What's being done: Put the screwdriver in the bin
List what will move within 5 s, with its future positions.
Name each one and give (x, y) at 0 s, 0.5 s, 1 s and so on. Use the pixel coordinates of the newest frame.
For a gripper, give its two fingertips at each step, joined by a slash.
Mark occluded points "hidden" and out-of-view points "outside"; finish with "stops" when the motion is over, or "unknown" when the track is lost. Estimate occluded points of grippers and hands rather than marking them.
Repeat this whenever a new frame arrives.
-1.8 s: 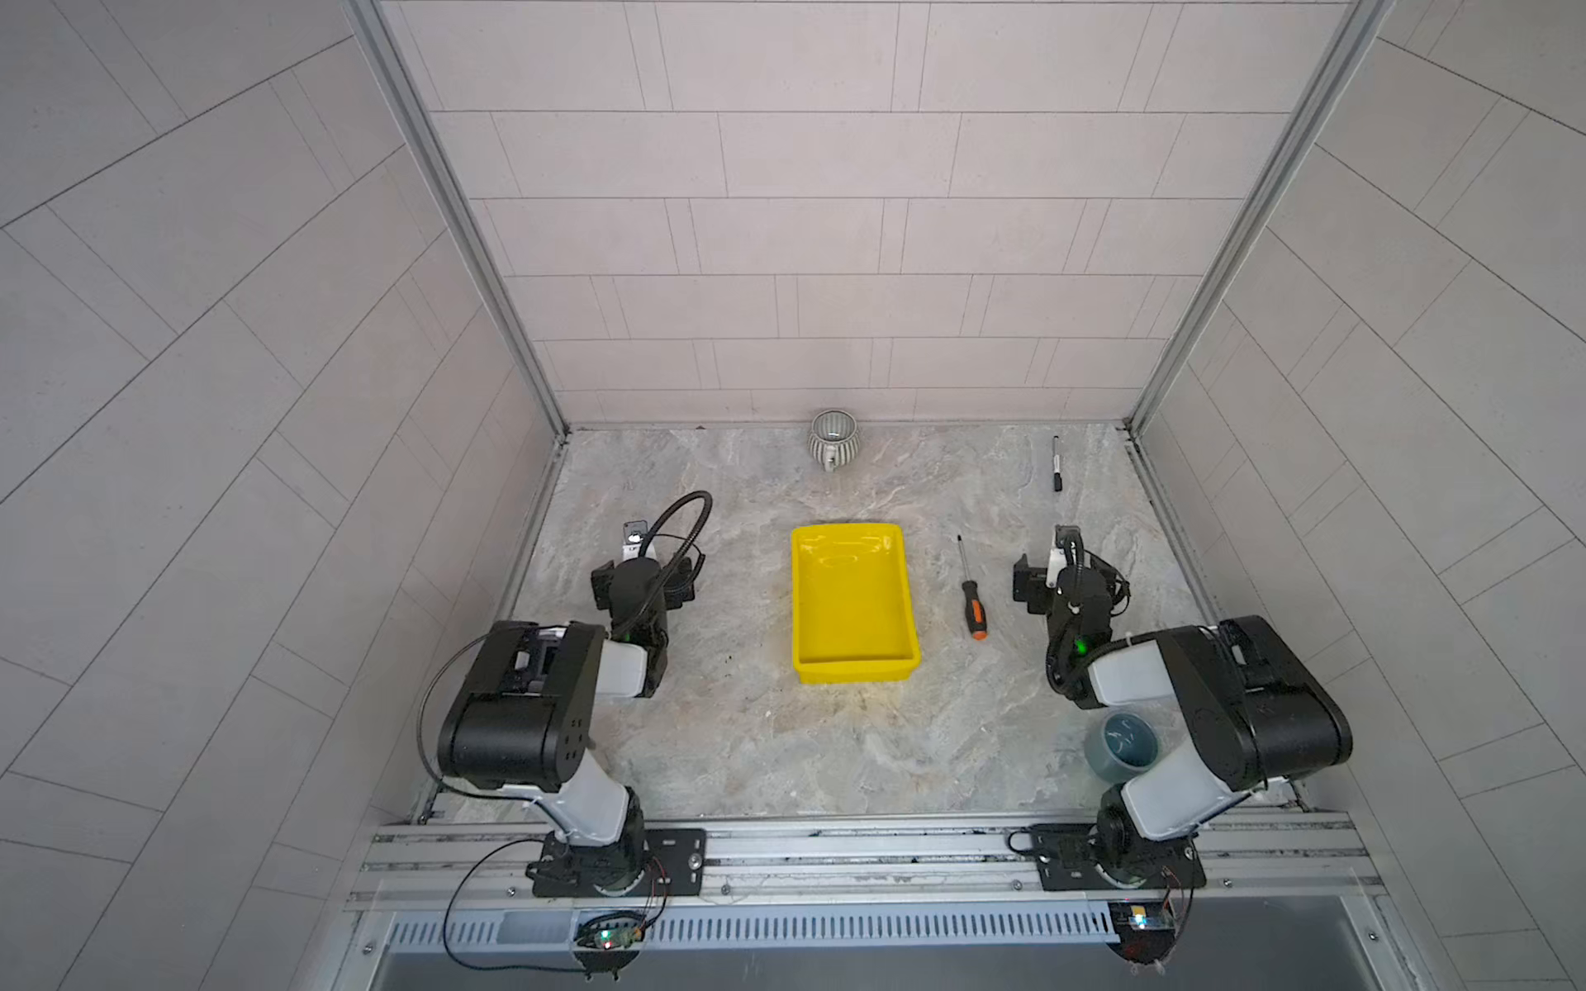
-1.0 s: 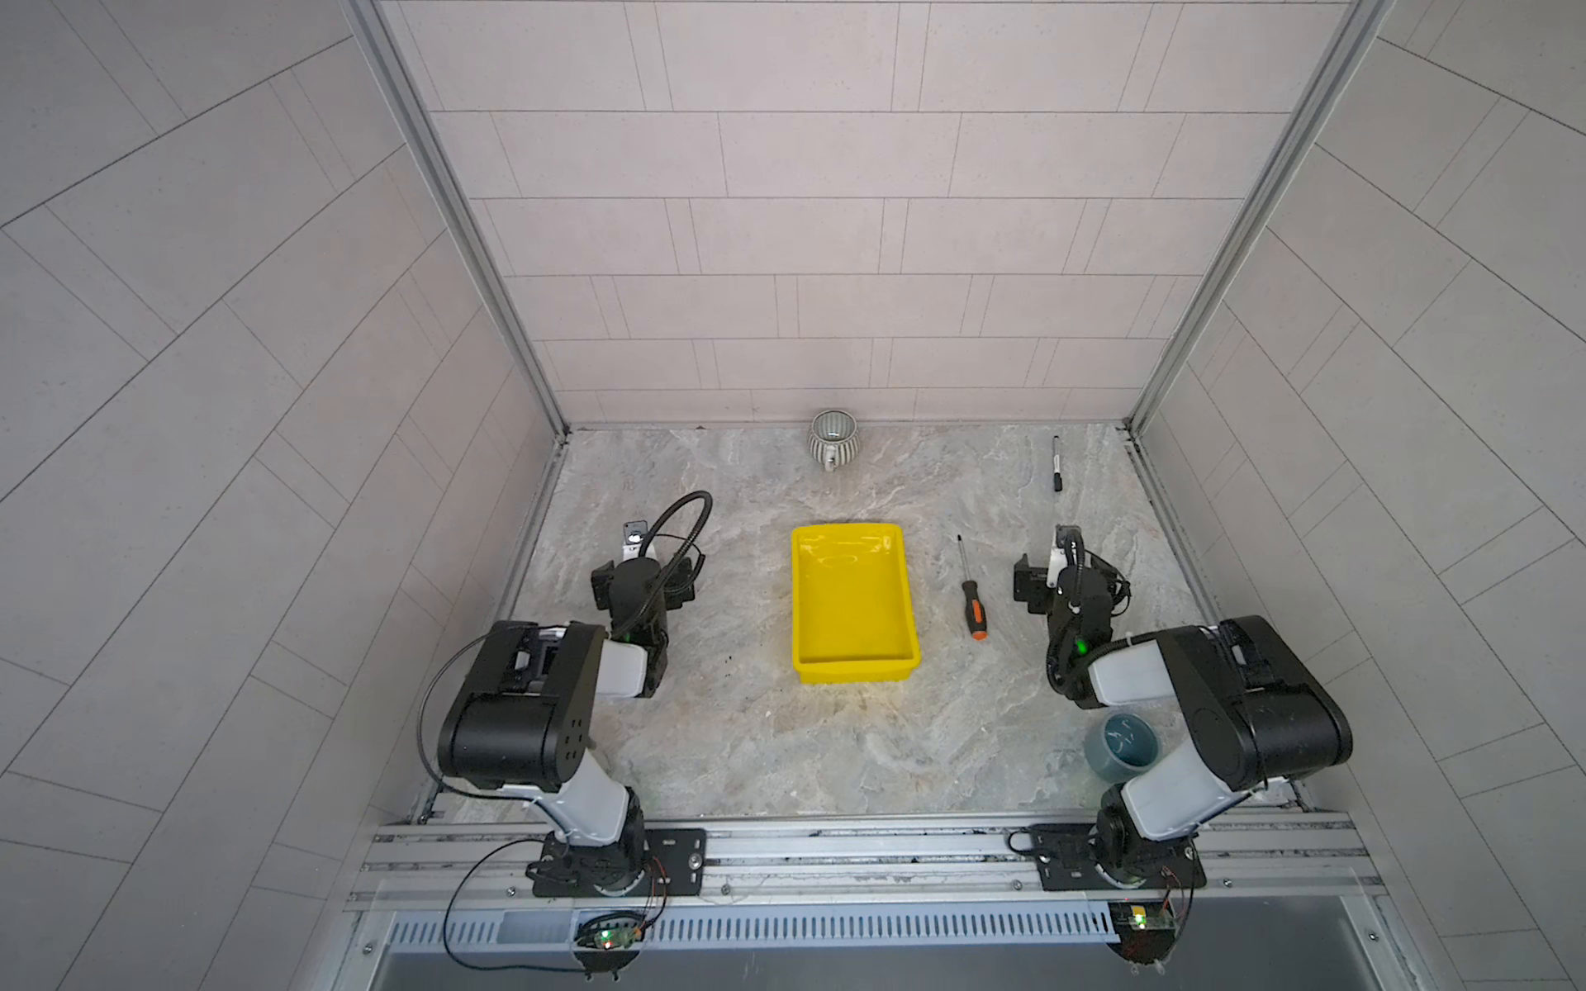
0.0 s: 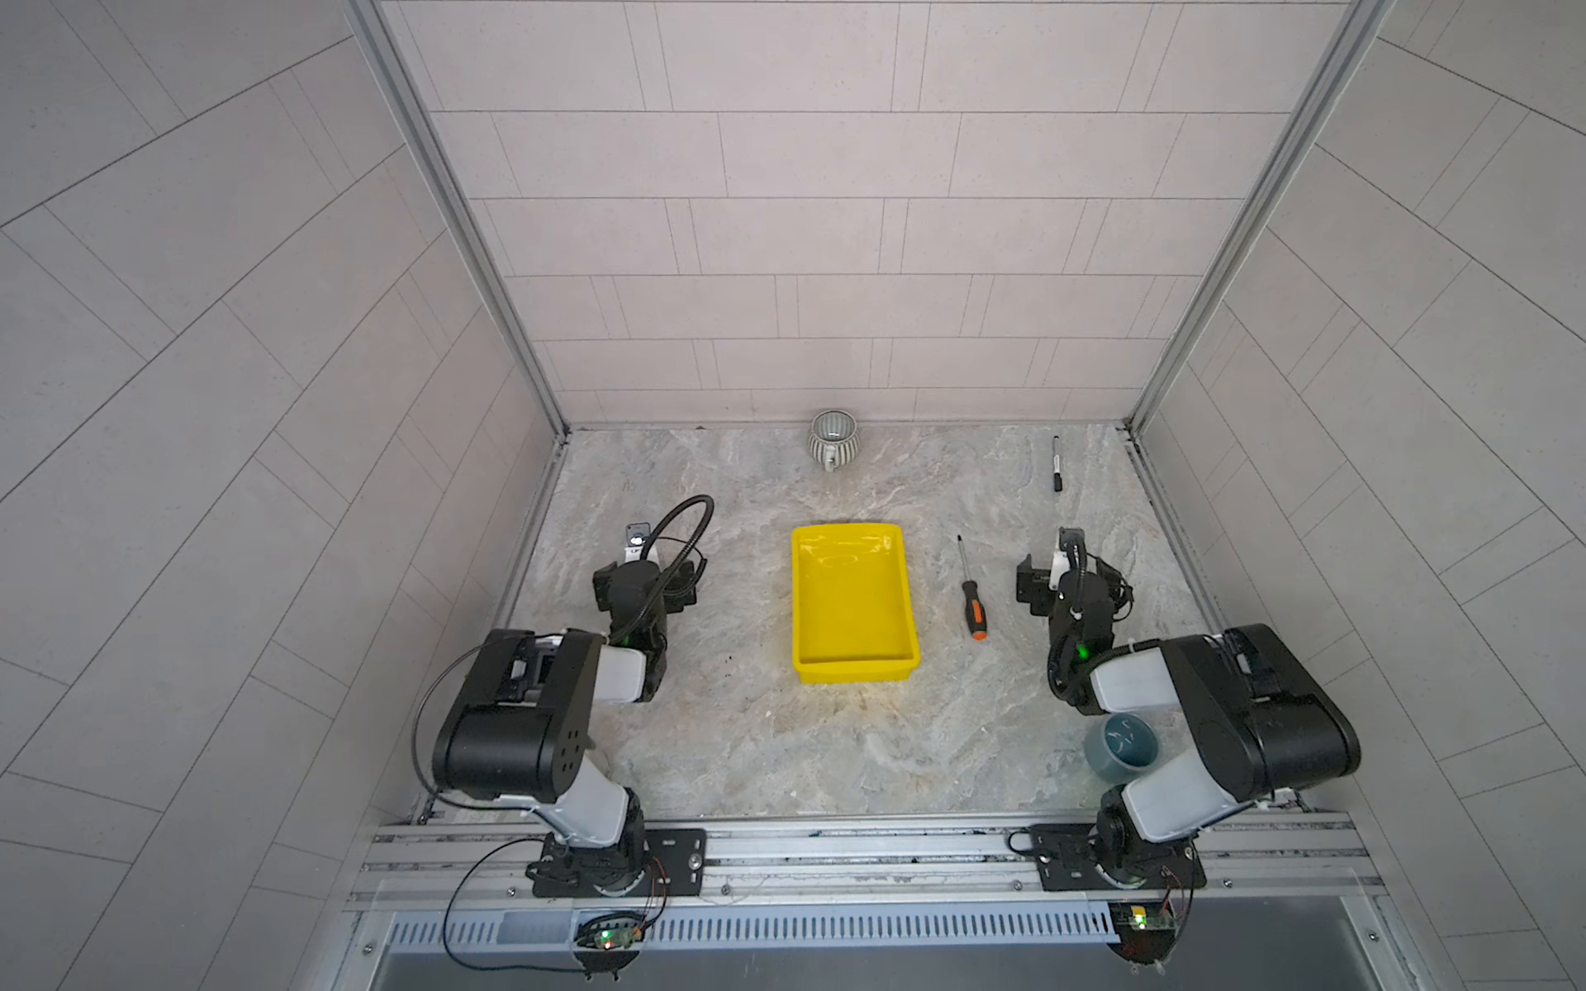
black and orange screwdriver: (971, 597) (971, 597) (971, 597) (971, 597) (971, 597) (971, 597) (971, 597) (976, 595) (933, 585) (852, 592) (826, 611)
left gripper: (615, 562)/(699, 552) (642, 595)/(721, 592) (664, 619)/(737, 622) (649, 608)/(721, 608) (620, 606)/(689, 588) (634, 609)/(703, 588) (639, 619)/(711, 598) (648, 635)/(724, 616) (650, 649)/(724, 634) (639, 657)/(715, 639) (639, 657)/(716, 639)
right gripper: (1026, 560)/(1108, 562) (1036, 600)/(1113, 612) (1038, 631)/(1112, 650) (1006, 616)/(1077, 626) (964, 586)/(1027, 589) (956, 607)/(1007, 606) (958, 615)/(996, 613) (969, 614)/(991, 612) (926, 605)/(948, 604) (843, 612)/(865, 612) (816, 630)/(838, 630)

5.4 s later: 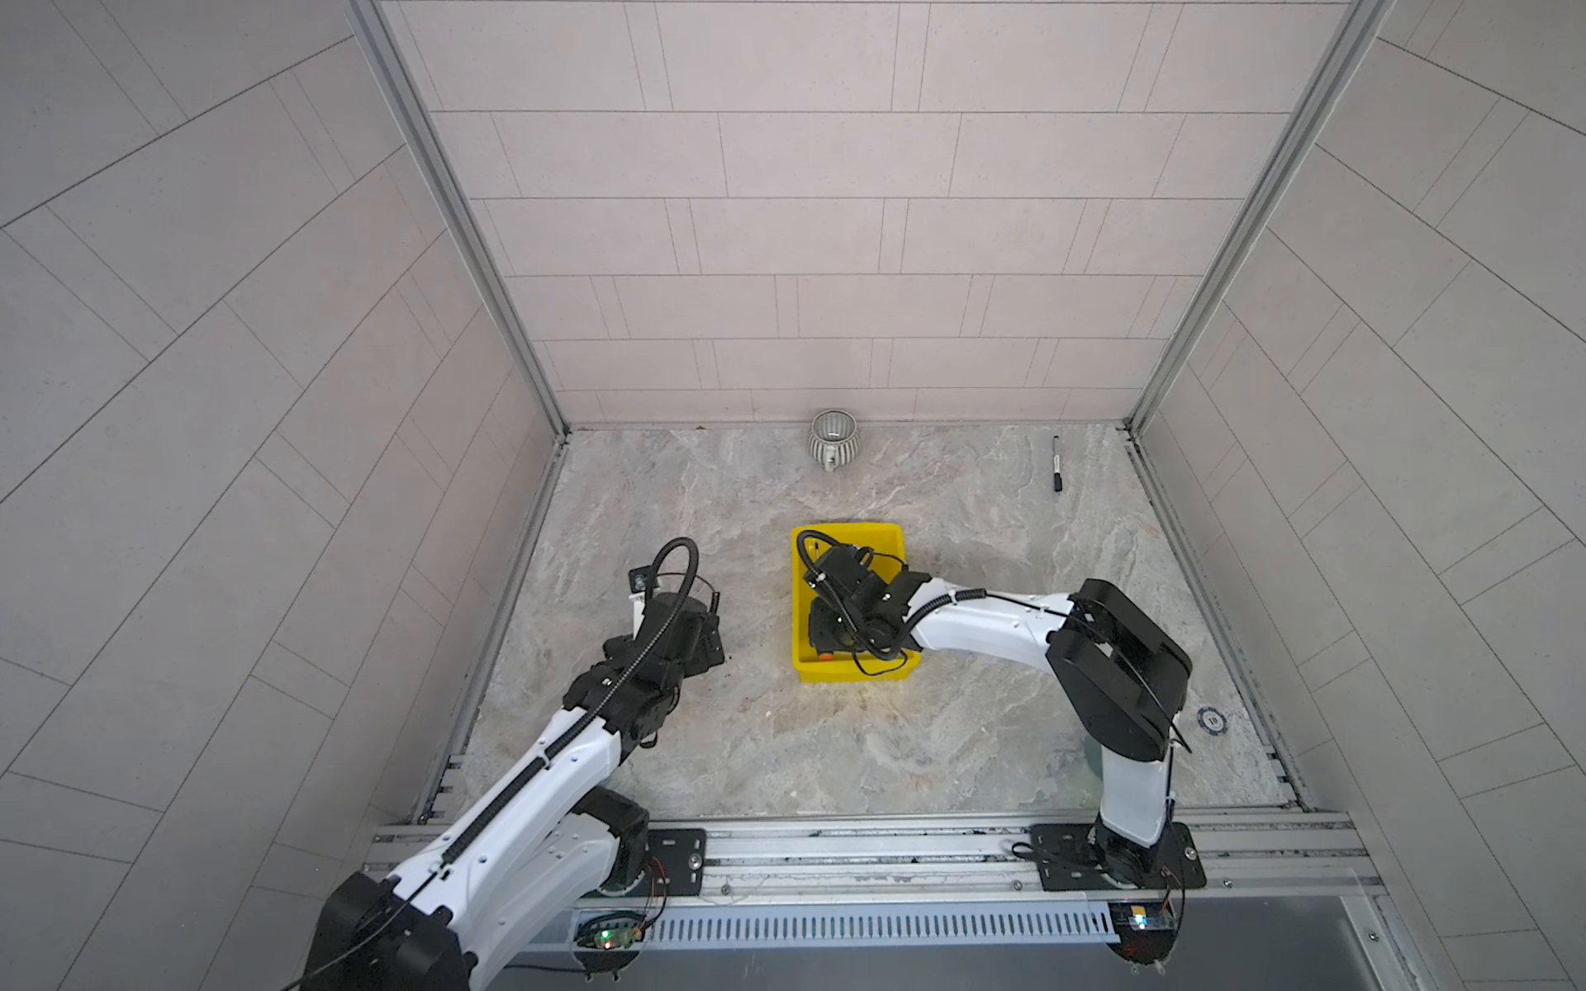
left gripper: (639, 657)/(716, 639) (639, 657)/(716, 639) (640, 657)/(717, 639) (642, 657)/(719, 639) (642, 657)/(719, 639) (642, 657)/(719, 639) (642, 657)/(719, 639) (641, 617)/(723, 600) (640, 570)/(729, 557) (643, 574)/(733, 589) (629, 564)/(715, 572)
right gripper: (813, 637)/(835, 637) (808, 639)/(852, 639) (858, 621)/(921, 621) (974, 609)/(1048, 607) (1031, 561)/(1110, 565) stops

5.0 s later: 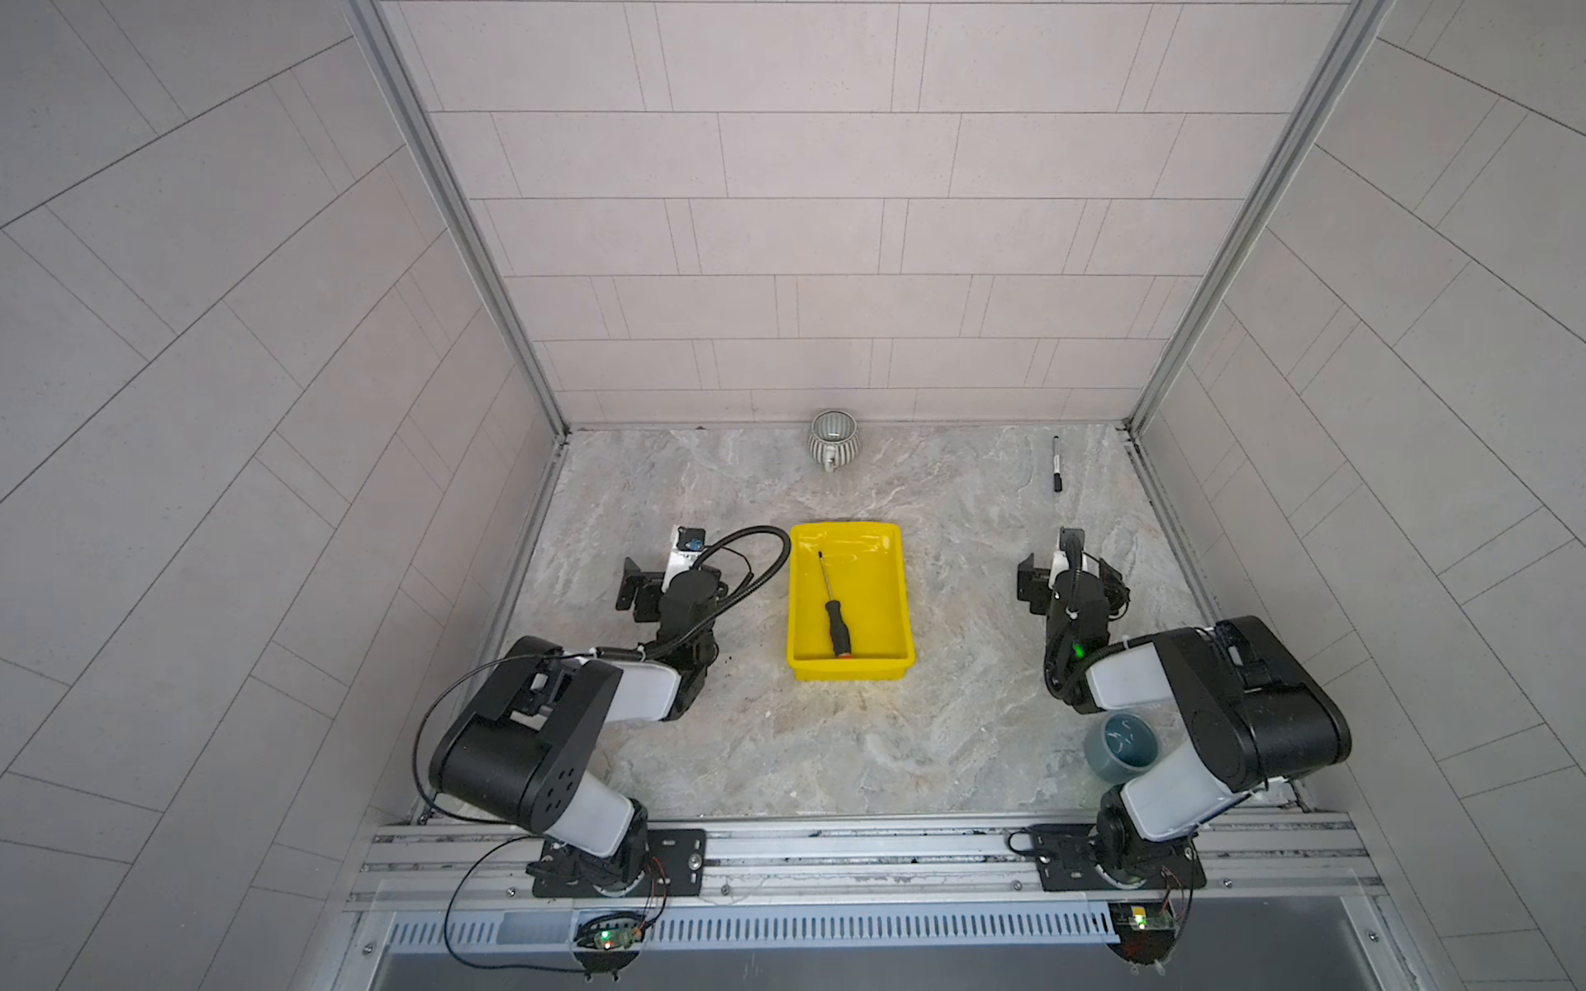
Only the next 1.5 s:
left gripper: (632, 562)/(719, 572) (585, 582)/(669, 562) (609, 585)/(698, 574) (605, 565)/(691, 550)

